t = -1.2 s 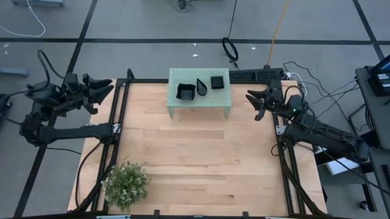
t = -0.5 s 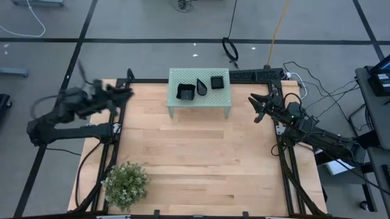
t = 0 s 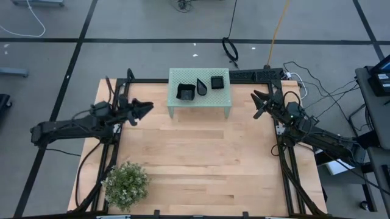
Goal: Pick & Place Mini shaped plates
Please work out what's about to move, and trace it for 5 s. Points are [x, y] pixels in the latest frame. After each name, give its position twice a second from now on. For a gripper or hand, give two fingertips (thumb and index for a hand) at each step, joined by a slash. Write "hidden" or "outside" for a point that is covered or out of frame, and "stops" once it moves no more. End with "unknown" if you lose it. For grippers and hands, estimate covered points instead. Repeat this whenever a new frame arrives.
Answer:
left robot hand: [135, 125]/[154, 107] [136, 131]/[154, 112] [138, 132]/[155, 113] [137, 132]/[153, 112] [132, 130]/[148, 110] [126, 128]/[141, 107] stops
right robot hand: [254, 118]/[250, 94] [255, 113]/[255, 90] [255, 112]/[256, 89] [256, 112]/[257, 89] [257, 113]/[258, 91] [256, 115]/[257, 93] stops
robot's left gripper: [154, 103]/[153, 106] [154, 108]/[154, 112] [155, 109]/[155, 113] [155, 108]/[154, 113] [145, 103]/[143, 108] [141, 101]/[139, 106] stops
robot's right gripper: [251, 93]/[254, 91] [255, 90]/[257, 88] [257, 88]/[260, 87] [257, 88]/[260, 87] [256, 95]/[259, 93] stops

